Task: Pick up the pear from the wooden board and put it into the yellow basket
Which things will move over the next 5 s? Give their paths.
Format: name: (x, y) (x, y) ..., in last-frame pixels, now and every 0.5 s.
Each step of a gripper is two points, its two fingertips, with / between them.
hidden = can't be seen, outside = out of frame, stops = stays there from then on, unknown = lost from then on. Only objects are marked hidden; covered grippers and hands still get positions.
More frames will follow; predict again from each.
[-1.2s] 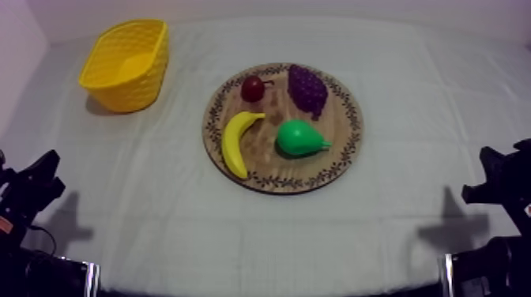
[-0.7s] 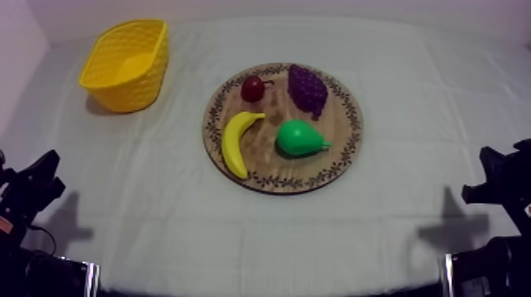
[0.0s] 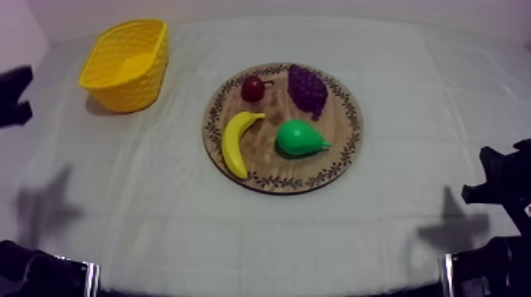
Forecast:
green pear: (301, 139) (301, 139) (301, 139) (301, 139) (301, 139) (301, 139) (301, 139) hidden (301, 140) (252, 109) (191, 70)
robot's left gripper: (31, 76)/(31, 76) outside (254, 57)/(255, 59) (254, 110)/(257, 116) (243, 93)/(274, 145) (247, 100)/(278, 153) (273, 111)/(301, 162) (278, 121)/(304, 162) (283, 133)/(303, 162) (261, 88)/(285, 116) (161, 20)/(188, 36)

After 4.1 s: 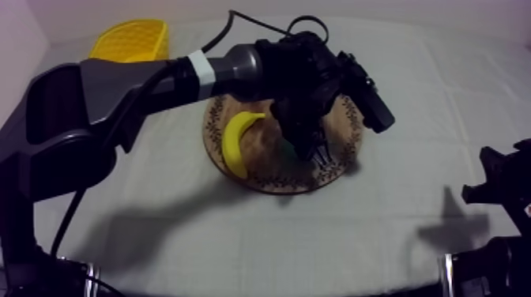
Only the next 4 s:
green pear: (301, 140) (240, 101) (179, 62) (131, 33) (133, 45) (136, 56) (132, 65) (132, 65) (140, 63)
robot's left gripper: (283, 133)/(303, 161) (243, 69)/(268, 96) (146, 18)/(173, 33) (111, 45)/(134, 52) (113, 64)/(134, 69) (112, 46)/(115, 47) (66, 69)/(66, 69) (43, 150)/(43, 150) (57, 160)/(57, 160)

